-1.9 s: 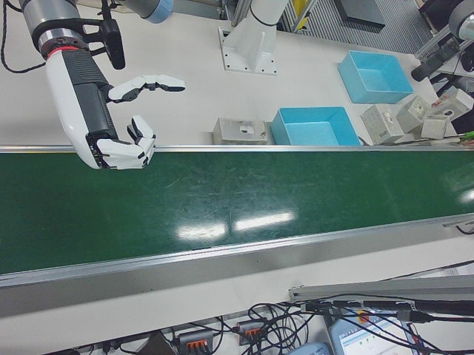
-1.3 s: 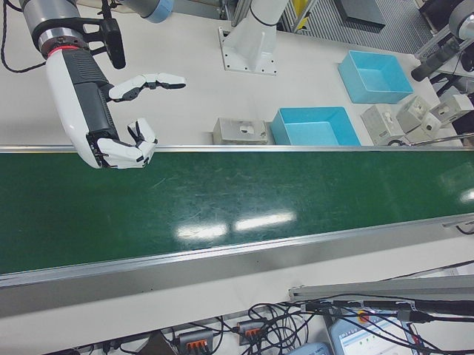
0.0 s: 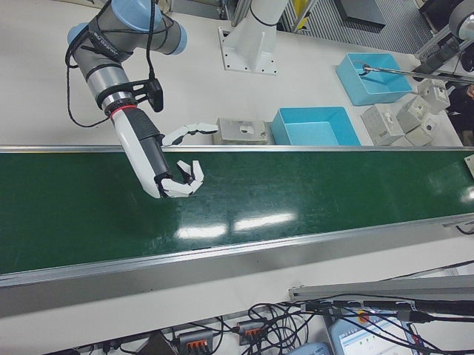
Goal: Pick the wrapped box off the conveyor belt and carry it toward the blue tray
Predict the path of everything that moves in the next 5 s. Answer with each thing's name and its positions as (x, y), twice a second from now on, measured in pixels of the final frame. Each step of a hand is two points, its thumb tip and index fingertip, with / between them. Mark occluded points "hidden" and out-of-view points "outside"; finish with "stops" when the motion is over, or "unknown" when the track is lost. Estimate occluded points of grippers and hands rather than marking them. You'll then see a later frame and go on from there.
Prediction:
wrapped gray box: (471, 165) (469, 165) (467, 166) (465, 165) (463, 165) (460, 164) (458, 164) (455, 163) (451, 162) (448, 161) (444, 161)
blue plastic tray: (373, 78) (356, 80) (338, 82) (319, 84) (309, 85) (304, 85) stops
metal reacher with green handle: (418, 75) (410, 79) (402, 83) (391, 86) (398, 85) (411, 83) hidden hidden hidden hidden hidden
left white robot hand: (218, 129)/(196, 161) (224, 128)/(210, 180) (229, 127)/(225, 199) (225, 107)/(222, 190) (225, 105)/(223, 189) (225, 109)/(225, 192) (224, 113)/(226, 193) (223, 115)/(227, 193) (222, 112)/(227, 192) (221, 107)/(227, 192) (220, 103)/(228, 192)
human hand on the right: (470, 87)/(467, 93) (465, 84)/(462, 90) (461, 80)/(456, 86) (457, 78)/(449, 86) outside outside outside outside outside outside outside

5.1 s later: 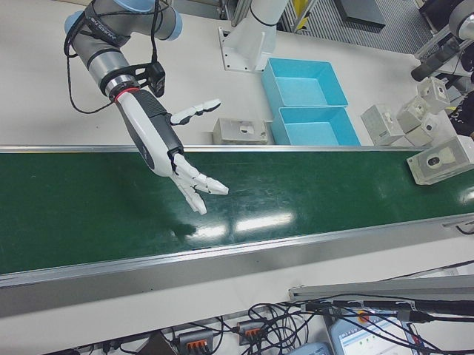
wrapped gray box: (444, 160) (438, 160) (432, 160) (426, 160) (419, 160) (412, 160) (405, 160) (398, 160) (390, 161) (382, 161) (373, 161)
metal reacher with green handle: hidden hidden hidden hidden hidden hidden hidden hidden hidden (441, 121) (423, 107)
left white robot hand: (220, 102)/(228, 192) (220, 104)/(227, 192) (220, 104)/(227, 192) (221, 104)/(227, 192) (222, 105)/(229, 189) (223, 105)/(230, 187) (224, 105)/(232, 185) (226, 103)/(234, 182) (230, 102)/(239, 180) (236, 103)/(247, 178) (247, 108)/(259, 177)

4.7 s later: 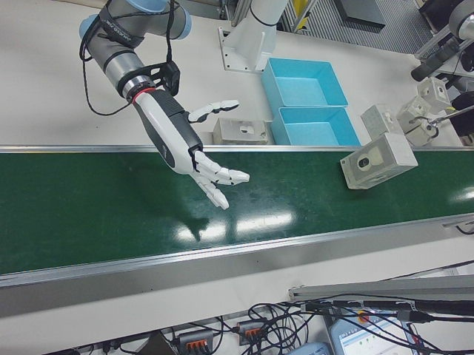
wrapped gray box: (378, 161) (370, 161) (362, 161) (353, 161) (344, 161) (335, 161) (326, 161) (316, 161) (310, 160) (307, 157) (308, 145)
metal reacher with green handle: (441, 121) (412, 99) (382, 77) (362, 63) (361, 64) stops
small white box with holes: (413, 114) (413, 114) (413, 114) (413, 114) (413, 114) (413, 114) (413, 114) (413, 114) (421, 118) (433, 125) (441, 129)
small white box with holes: (422, 131) (422, 131) (422, 131) (422, 131) (422, 131) (422, 131) (422, 131) (422, 131) (430, 134) (443, 138) (451, 141)
left white robot hand: (238, 104)/(250, 177) (252, 111)/(265, 177) (266, 119)/(280, 176) (278, 124)/(293, 177) (286, 125)/(300, 178) (294, 126)/(307, 180) (296, 126)/(308, 184) (290, 126)/(300, 191) (292, 127)/(305, 191) (299, 130)/(317, 187) (305, 121)/(326, 173)
human hand on the right: outside outside outside (426, 71)/(424, 61) outside outside outside (434, 107)/(421, 88) (437, 114)/(424, 100) (443, 124)/(429, 119) (446, 130)/(432, 130)

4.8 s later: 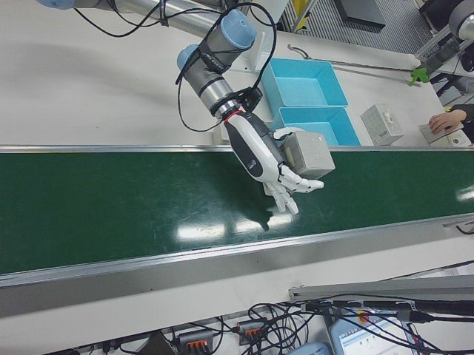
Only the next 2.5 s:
wrapped gray box: (305, 156) (313, 129) (321, 101) (331, 90) (342, 92) (353, 94)
left white robot hand: (303, 132)/(324, 185) (307, 105)/(329, 154) (312, 79)/(335, 124) (320, 70)/(345, 113) (332, 74)/(359, 118) (343, 78)/(373, 122)

